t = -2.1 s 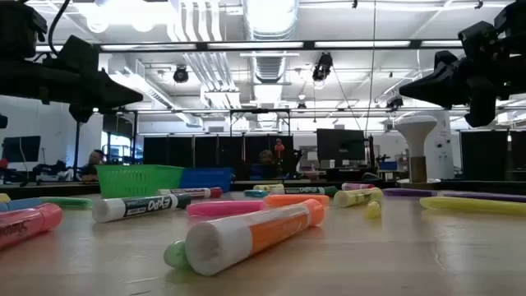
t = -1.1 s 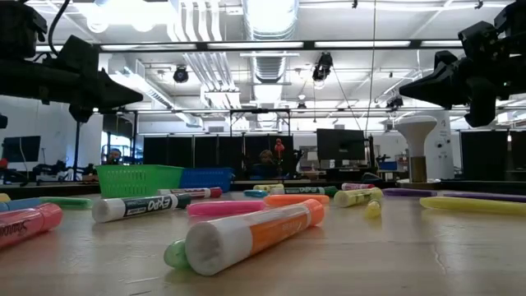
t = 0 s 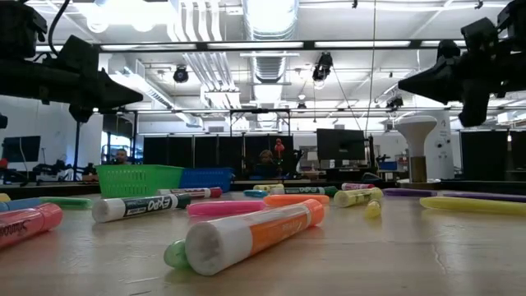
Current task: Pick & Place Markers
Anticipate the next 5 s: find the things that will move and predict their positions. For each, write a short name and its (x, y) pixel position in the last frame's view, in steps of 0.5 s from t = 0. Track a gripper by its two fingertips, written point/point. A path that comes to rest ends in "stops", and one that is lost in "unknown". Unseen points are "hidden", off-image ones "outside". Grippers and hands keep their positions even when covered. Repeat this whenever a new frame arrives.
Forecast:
red Expo marker: (190, 193) (190, 193) (190, 193) (190, 193) (190, 193) (190, 193) (190, 193) (190, 193) (190, 193) (199, 171) (208, 140)
robot's left gripper: (142, 107)/(142, 107) (142, 102)/(142, 102) (142, 106)/(142, 106) (142, 108)/(142, 108) (145, 87)/(145, 87) (171, 105)/(173, 102) (204, 142)/(210, 137) (205, 175)/(212, 175) (199, 201)/(206, 202) (206, 183)/(209, 183) (222, 132)/(223, 133)
robot's right gripper: (398, 85)/(398, 85) (399, 82)/(399, 82) (400, 68)/(400, 68) (397, 74)/(397, 74) (389, 100)/(389, 100) (377, 96)/(377, 96) (376, 100)/(376, 100) (374, 81)/(374, 81) (375, 66)/(375, 66) (374, 44)/(374, 44) (365, 52)/(365, 52)

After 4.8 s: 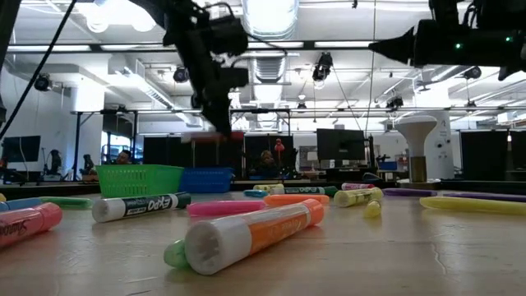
red Expo marker: (212, 137) (201, 143) (202, 152) (202, 158) hidden hidden hidden hidden hidden hidden hidden
purple highlighter: (409, 192) (409, 192) (409, 192) (409, 192) (409, 192) (409, 192) (409, 192) (409, 192) (409, 192) (409, 192) (393, 181)
robot's left gripper: (227, 136)/(228, 136) (210, 146)/(210, 147) (211, 156)/(211, 157) (214, 163)/(215, 164) (213, 174)/(213, 175) (210, 170)/(211, 173) (219, 142)/(219, 142) (215, 125)/(215, 125) (212, 128)/(212, 128) (211, 130)/(211, 130) (206, 136)/(206, 136)
robot's right gripper: (367, 48)/(367, 48) (363, 59)/(363, 59) (363, 52)/(363, 52) (361, 54)/(361, 54) (361, 54)/(361, 54) (361, 54)/(361, 54) (360, 52)/(360, 52) (355, 76)/(355, 76) (401, 143)/(405, 144) (423, 196)/(427, 196) (400, 183)/(401, 184)

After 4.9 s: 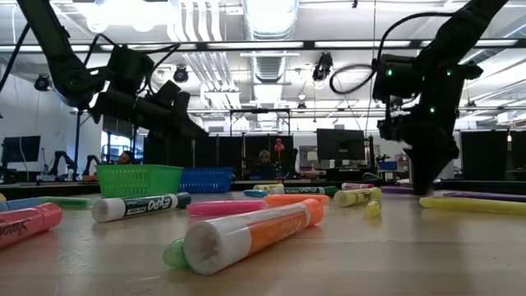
purple highlighter: (407, 191) (340, 141) (273, 91) (258, 76) (256, 71) (251, 70) (180, 130) hidden hidden hidden hidden
robot's left gripper: (207, 136)/(207, 136) (223, 117)/(223, 117) (245, 85)/(246, 79) (252, 70)/(253, 62) (259, 61)/(259, 54) (253, 59)/(253, 57) (186, 127)/(188, 126) (156, 167)/(159, 167) (153, 163)/(159, 162) (165, 135)/(165, 135) (150, 137)/(151, 137)
robot's right gripper: (414, 193)/(415, 193) (317, 127)/(318, 128) (266, 94)/(266, 96) (257, 81)/(257, 83) (256, 79)/(256, 81) (257, 82)/(257, 89) (261, 108)/(261, 111) (262, 112)/(262, 114) (263, 115)/(263, 117) (270, 125)/(270, 126) (284, 127)/(284, 127)

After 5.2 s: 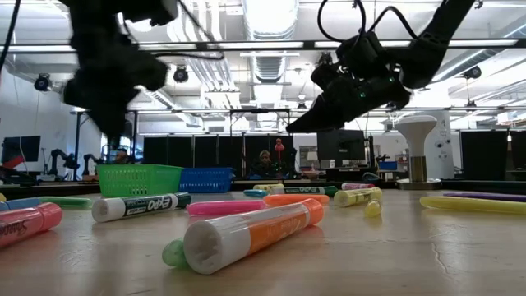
yellow highlighter: (2, 198) (2, 198) hidden hidden hidden hidden hidden hidden hidden hidden (5, 186)
robot's left gripper: (108, 147)/(110, 146) (15, 158)/(22, 158) outside outside outside outside outside outside outside outside outside

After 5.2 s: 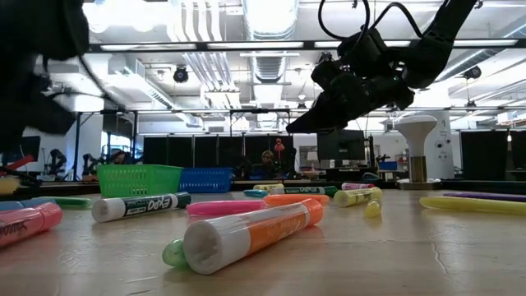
yellow highlighter: (5, 186) (98, 120) (139, 128) (143, 149) (139, 160) hidden hidden hidden hidden hidden hidden
robot's left gripper: outside (112, 120)/(115, 120) (149, 132)/(150, 133) (145, 152)/(144, 153) (145, 167)/(144, 168) (142, 173)/(139, 176) (146, 159)/(144, 162) (209, 103)/(209, 103) (197, 101)/(197, 101) (196, 99)/(196, 99) (197, 97)/(197, 97)
robot's right gripper: (286, 129)/(286, 130) (286, 128)/(285, 128) (285, 128)/(285, 128) (285, 127)/(285, 128) (285, 127)/(285, 127) (285, 127)/(285, 127) (285, 126)/(284, 126) (277, 108)/(277, 108) (277, 103)/(277, 103) (295, 139)/(296, 139) (310, 143)/(319, 144)

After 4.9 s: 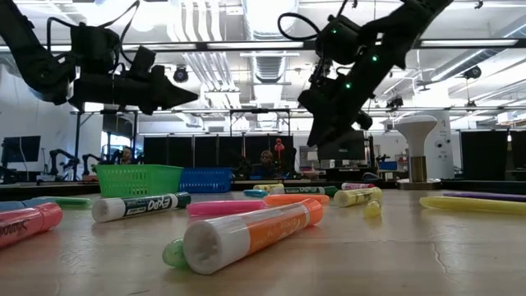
pink Expo marker: (358, 187) (358, 187) (358, 187) (358, 187) (358, 187) (358, 187) (358, 187) (349, 182) (326, 164) (288, 138) (263, 127)
robot's left gripper: (197, 97)/(197, 97) (198, 99)/(198, 99) (198, 100)/(198, 100) (198, 100)/(198, 100) (198, 99)/(198, 99) (199, 99)/(199, 99) (199, 99)/(199, 99) (198, 103)/(198, 103) (200, 106)/(200, 106) (211, 113)/(212, 110) (208, 111)/(210, 106)
robot's right gripper: (309, 145)/(317, 146) (324, 151)/(335, 153) (348, 166)/(362, 166) (355, 177)/(370, 177) (354, 175)/(366, 176) (355, 182)/(370, 184) (366, 191)/(374, 191) (365, 190)/(370, 190) (338, 168)/(341, 168) (303, 138)/(304, 138) (270, 131)/(270, 130)

